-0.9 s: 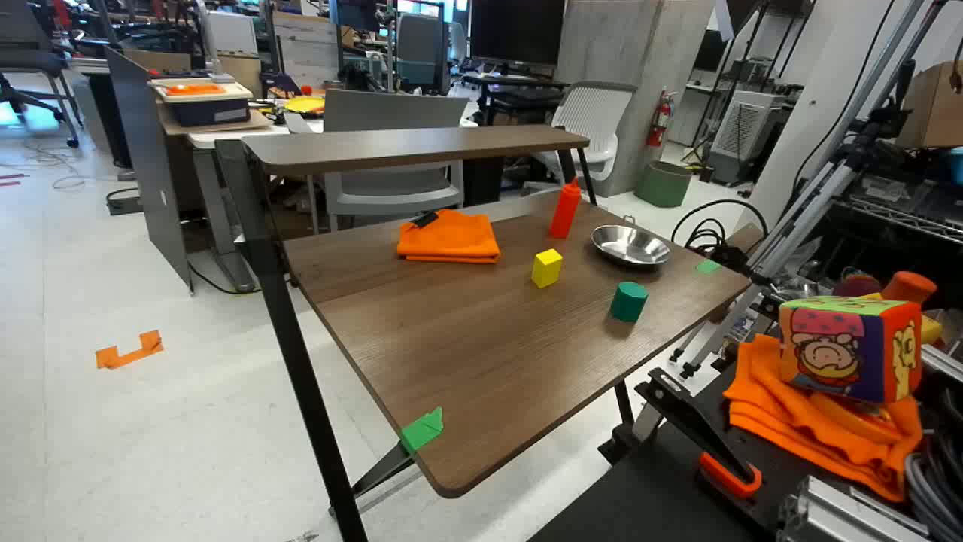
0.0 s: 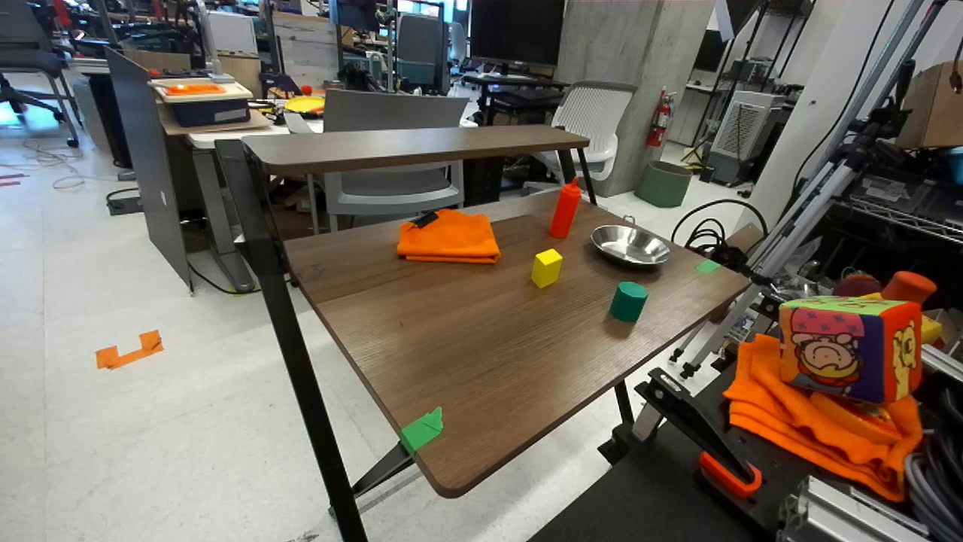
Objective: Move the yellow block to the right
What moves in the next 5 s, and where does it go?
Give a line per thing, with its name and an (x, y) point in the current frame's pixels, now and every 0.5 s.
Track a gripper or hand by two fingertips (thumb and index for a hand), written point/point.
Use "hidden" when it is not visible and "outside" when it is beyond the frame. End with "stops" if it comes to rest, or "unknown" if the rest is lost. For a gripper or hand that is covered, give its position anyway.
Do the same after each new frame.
yellow block: (546, 268) (546, 268) (546, 268) (546, 268) (546, 268) (543, 267) (571, 224) (615, 161) (645, 147) (636, 183) (627, 184)
human hand: outside outside outside outside outside outside outside outside outside (951, 221)/(928, 235) (913, 223)/(888, 240)
gripper: outside (752, 74)/(701, 67) (643, 166)/(598, 179) (584, 219)/(541, 234) (566, 242)/(526, 259) (551, 263)/(530, 274) (548, 231)/(530, 238) (603, 146)/(582, 145) (656, 147)/(636, 144) (644, 187)/(624, 186) (637, 187)/(616, 186)

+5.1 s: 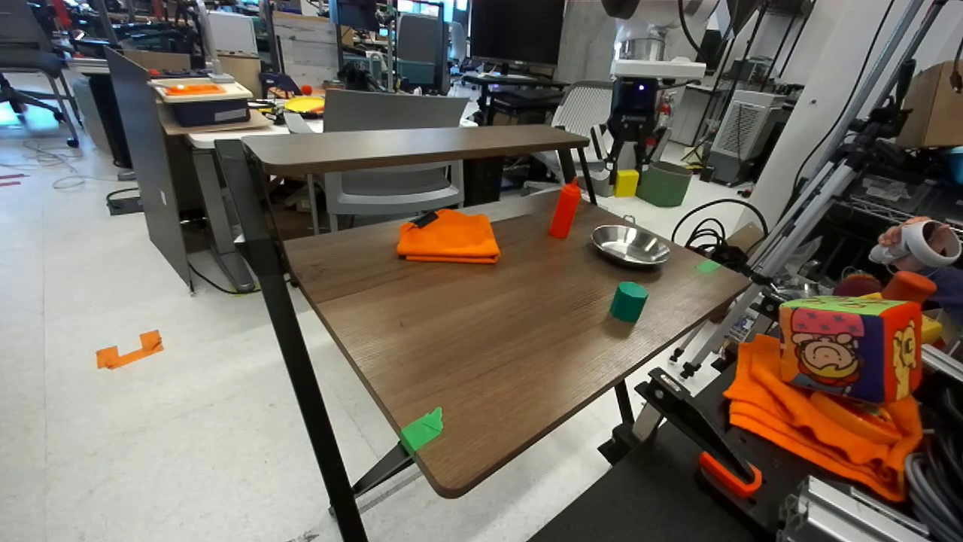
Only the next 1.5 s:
yellow block: (626, 184) (598, 188) (582, 202) (581, 211)
human hand: (907, 223)/(882, 241) (906, 247)/(885, 259) (899, 258)/(879, 268) (960, 229)/(946, 236)
gripper: (636, 187)/(615, 186) (609, 192)/(588, 189) (593, 207)/(574, 203) (595, 212)/(568, 207)

